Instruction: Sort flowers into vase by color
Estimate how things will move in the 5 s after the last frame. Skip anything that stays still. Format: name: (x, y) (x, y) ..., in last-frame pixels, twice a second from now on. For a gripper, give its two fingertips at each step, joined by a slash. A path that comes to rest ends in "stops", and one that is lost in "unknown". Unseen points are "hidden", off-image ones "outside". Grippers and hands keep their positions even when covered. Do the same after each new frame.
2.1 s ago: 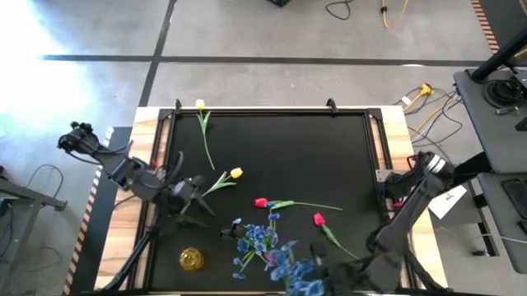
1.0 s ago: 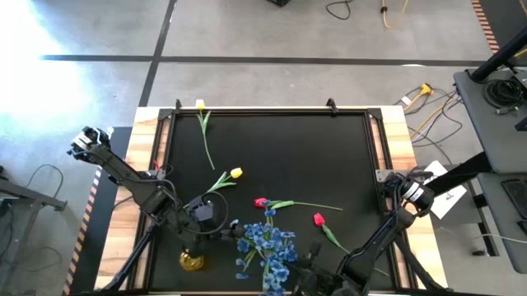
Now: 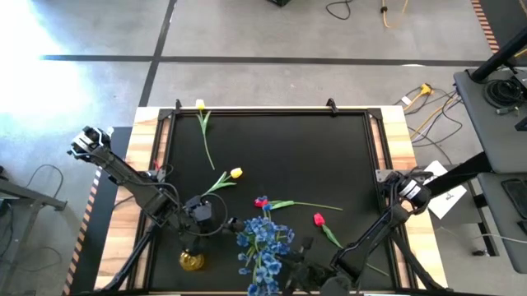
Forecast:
yellow tulip: (212, 189) (212, 189) (212, 189) (212, 189) (212, 189) (212, 189) (211, 188) (210, 186) (211, 188) (200, 209) (181, 242)
left gripper: (239, 224)/(234, 233) (234, 224)/(226, 235) (229, 223)/(219, 237) (220, 219)/(207, 236) (205, 206)/(193, 223) (213, 190)/(204, 210) (221, 180)/(216, 198) (222, 178)/(221, 187) (218, 182)/(217, 187) (201, 206)/(198, 210) (181, 240)/(177, 243)
right gripper: (273, 255)/(271, 260) (273, 253)/(271, 259) (273, 252)/(270, 258) (274, 251)/(270, 261) (281, 252)/(273, 275) (289, 248)/(279, 273) (295, 239)/(285, 265) (298, 234)/(289, 261) (301, 232)/(291, 258) (301, 224)/(291, 250) (299, 214)/(289, 240)

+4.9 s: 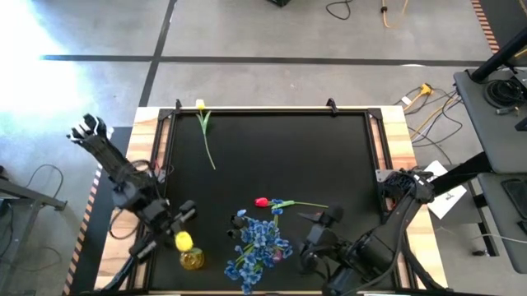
yellow tulip: (181, 242) (183, 242) (184, 243) (185, 243) (194, 249) (205, 243) (205, 247) stops
red tulip: (345, 247) (345, 247) (345, 247) (345, 247) (345, 247) (345, 247) (345, 247) (345, 246) (349, 232) (318, 198) (277, 161)
left gripper: (180, 240)/(176, 243) (182, 241)/(178, 243) (184, 241)/(180, 244) (185, 242)/(181, 245) (184, 228)/(175, 238) (183, 199)/(179, 211) (188, 198)/(185, 208) (193, 207)/(189, 216) (195, 212)/(192, 220) (199, 201)/(197, 210) (203, 187)/(203, 197)
right gripper: (297, 214)/(288, 240) (304, 215)/(294, 240) (310, 215)/(300, 240) (317, 216)/(306, 240) (319, 220)/(308, 243) (324, 226)/(311, 246) (329, 229)/(314, 245) (331, 229)/(320, 239) (335, 217)/(331, 221) (310, 185)/(307, 191) (277, 154)/(276, 160)

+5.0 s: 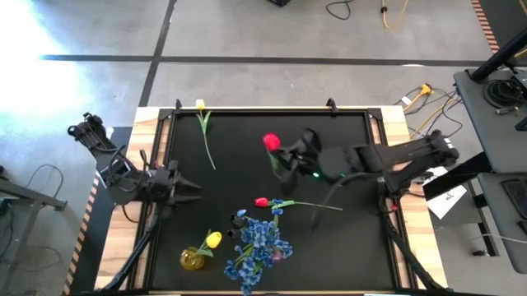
red tulip: (277, 161) (224, 159) (212, 157) (208, 158) (203, 159) (185, 199) (171, 227) (176, 236) (179, 240) (176, 242) (167, 246)
left gripper: (203, 187)/(203, 197) (215, 157)/(214, 172) (214, 154)/(212, 172) (210, 159)/(209, 171) (207, 163)/(205, 170) (185, 206)/(182, 211) (172, 234)/(170, 238) (177, 242)/(176, 246) (180, 244)/(179, 248) (179, 243)/(176, 247) (168, 245)/(165, 249)
right gripper: (277, 154)/(276, 160) (224, 153)/(223, 159) (212, 151)/(212, 157) (217, 148)/(214, 159) (222, 145)/(217, 162) (271, 148)/(260, 165) (294, 143)/(282, 158) (298, 143)/(285, 157) (297, 159)/(287, 176) (295, 187)/(290, 207) (286, 197)/(284, 216)

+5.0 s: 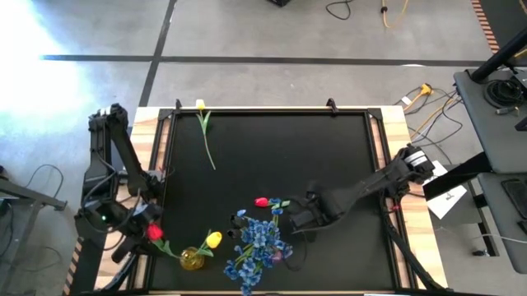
red tulip: (167, 246) (166, 244) (154, 247) stops
red tulip: (293, 204) (293, 204) (292, 206) (311, 184) (299, 147) (253, 152) (207, 157) (197, 178) (187, 198) (180, 224) (180, 246)
left gripper: (168, 245)/(165, 249) (168, 239)/(161, 248) (164, 225)/(151, 239) (170, 202)/(162, 217) (175, 192)/(168, 206) (193, 175)/(188, 191) (211, 158)/(207, 175) (200, 178)/(197, 191) (190, 198)/(187, 206) (181, 224)/(178, 228) (180, 244)/(175, 248)
right gripper: (286, 197)/(284, 216) (281, 197)/(281, 211) (281, 202)/(281, 207) (296, 176)/(296, 181) (301, 142)/(299, 147) (256, 148)/(255, 153) (212, 155)/(211, 160) (212, 151)/(211, 163) (212, 148)/(212, 167) (215, 144)/(213, 166) (219, 140)/(213, 160)

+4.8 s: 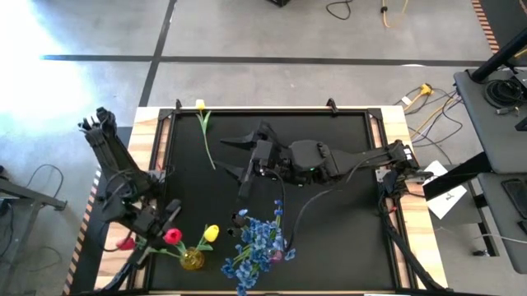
red tulip: (179, 244) (183, 247) (192, 252) (195, 249) (197, 246) stops
left gripper: (178, 243)/(174, 247) (182, 246)/(178, 249) (191, 250)/(188, 254) (189, 216)/(185, 222) (186, 182)/(182, 189) (194, 165)/(190, 174) (205, 145)/(202, 158) (213, 128)/(203, 141) (211, 124)/(202, 131) (210, 123)/(204, 126) (211, 127)/(207, 131)
right gripper: (219, 141)/(213, 161) (219, 140)/(212, 160) (219, 140)/(212, 160) (224, 145)/(218, 166) (229, 151)/(223, 172) (230, 153)/(225, 174) (234, 169)/(230, 192) (239, 178)/(234, 201) (243, 176)/(238, 199) stops

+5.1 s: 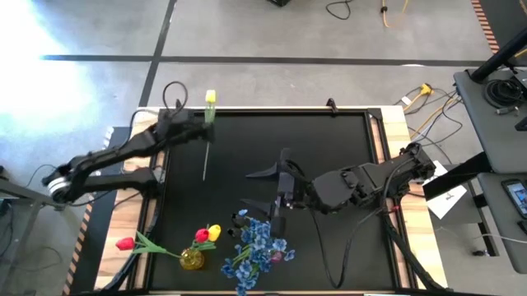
yellow tulip: (208, 129) (209, 155) (178, 203) (177, 215) (176, 226) (175, 238) (175, 238) (175, 238) (175, 238) (190, 236) (201, 235)
left gripper: (212, 129)/(208, 134) (210, 155)/(207, 160) (180, 203)/(176, 207) (179, 215)/(175, 219) (178, 227)/(173, 230) (177, 238)/(172, 242) (178, 237)/(170, 242) (179, 235)/(167, 243) (180, 234)/(165, 243) (183, 206)/(174, 215) (184, 184)/(181, 192)
right gripper: (245, 176)/(240, 199) (243, 172)/(239, 196) (240, 165)/(237, 187) (240, 158)/(236, 180) (239, 152)/(234, 172) (239, 145)/(232, 164) (239, 148)/(234, 168) (240, 151)/(235, 172) (240, 155)/(236, 176) (239, 161)/(236, 181) (238, 167)/(236, 186)

